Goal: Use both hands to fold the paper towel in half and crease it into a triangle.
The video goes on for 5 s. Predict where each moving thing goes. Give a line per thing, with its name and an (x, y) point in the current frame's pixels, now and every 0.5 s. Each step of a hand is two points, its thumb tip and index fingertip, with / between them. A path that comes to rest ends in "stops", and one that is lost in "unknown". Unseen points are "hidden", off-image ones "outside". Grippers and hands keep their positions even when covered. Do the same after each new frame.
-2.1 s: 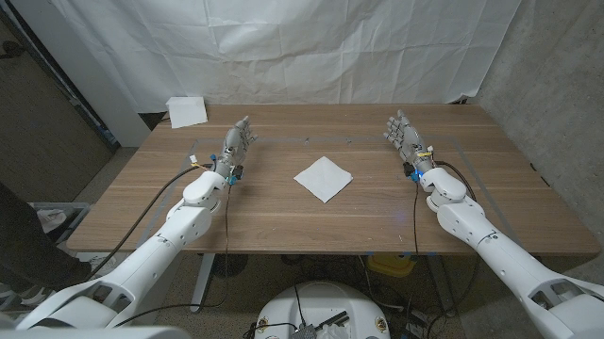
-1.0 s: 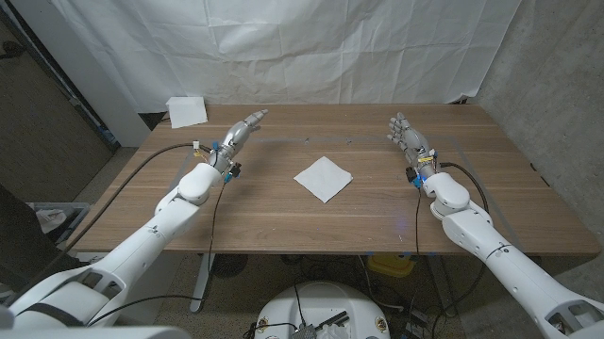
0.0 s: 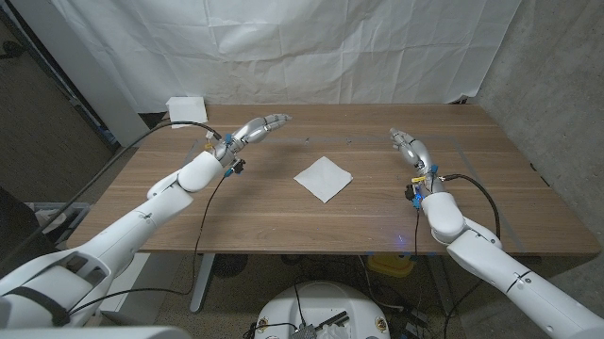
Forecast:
left robot hand: (280, 125)/(291, 118) (289, 136)/(298, 125) (296, 146)/(304, 132) (296, 154)/(307, 142) (295, 160)/(303, 150) (296, 165)/(303, 155) (296, 170)/(303, 161) (296, 172)/(304, 168) (295, 174)/(303, 172) (295, 176)/(302, 173) (297, 179)/(304, 174)
right robot hand: (394, 147)/(391, 129) (386, 149)/(385, 136) (379, 151)/(380, 142) (372, 151)/(376, 145) (362, 153)/(369, 149) (353, 158)/(362, 153) (345, 163)/(356, 156) (341, 169)/(353, 162) (340, 175)/(353, 169) stops

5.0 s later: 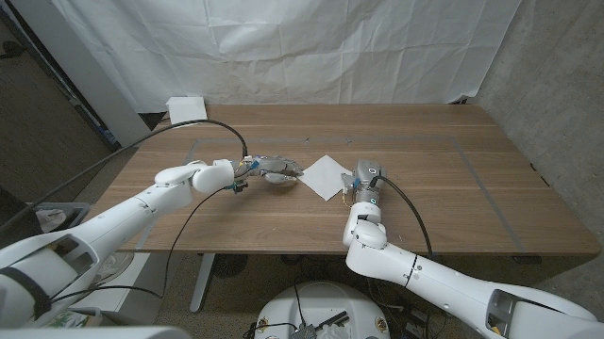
right robot hand: (342, 174)/(354, 171) (343, 173)/(356, 170) (349, 172)/(361, 170) (353, 172)/(363, 170) (353, 174)/(361, 170) (353, 175)/(360, 170) (350, 175)/(355, 170) (345, 169)/(350, 165) (339, 162)/(344, 158) (327, 163)/(332, 158) (318, 164)/(323, 159)

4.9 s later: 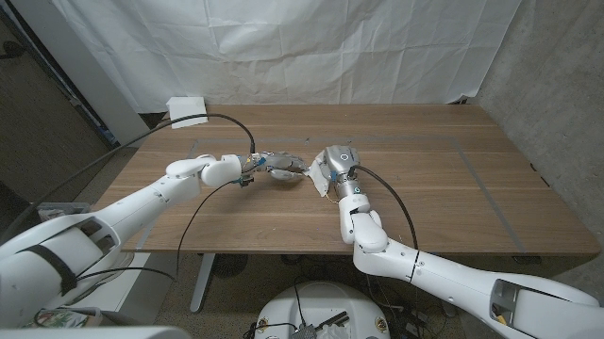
white paper towel: (321, 174) (317, 175) (314, 174) (309, 176) stops
left robot hand: (301, 175)/(310, 170) (298, 176)/(308, 172) (295, 177)/(304, 174) (291, 179)/(297, 175) (290, 179)/(296, 176) (293, 179)/(299, 175) (293, 181)/(299, 175) (291, 181)/(297, 175) (290, 180)/(295, 174) (289, 178)/(293, 173) (289, 172)/(295, 165)
right robot hand: (319, 164)/(324, 159) (314, 164)/(318, 159) (311, 163)/(315, 158) (312, 163)/(316, 159) (309, 166)/(313, 162) (306, 169)/(308, 164) stops

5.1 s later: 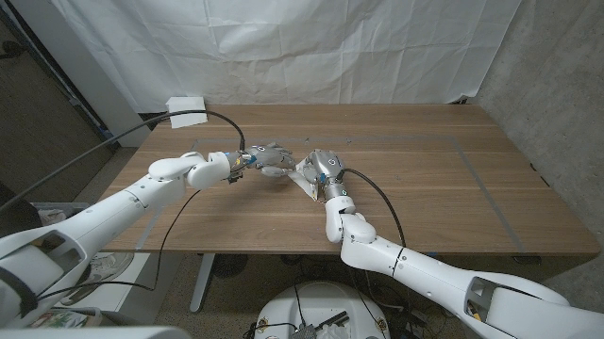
right robot hand: (304, 170)/(308, 164) (306, 174)/(309, 165) (308, 177)/(310, 166) (308, 182)/(307, 170) (307, 188)/(302, 174) (303, 188)/(300, 176) (296, 186)/(301, 175) (300, 186)/(307, 176) (302, 186)/(309, 177) stops

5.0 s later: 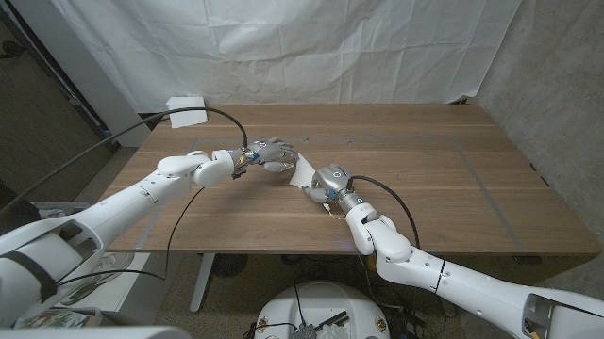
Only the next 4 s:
left robot hand: (294, 165)/(299, 157) (294, 163)/(299, 154) (294, 161)/(299, 150) (293, 159)/(298, 147) (293, 146)/(298, 134) (291, 136)/(296, 124) (288, 128)/(294, 117) (284, 126)/(290, 114) (280, 128)/(287, 112)
right robot hand: (303, 187)/(312, 180) (305, 180)/(313, 174) (306, 174)/(314, 167) (308, 167)/(315, 161) (314, 161)/(316, 156) (322, 156)/(321, 151) (330, 151)/(328, 146) (339, 146)/(335, 141) (348, 141)/(343, 135)

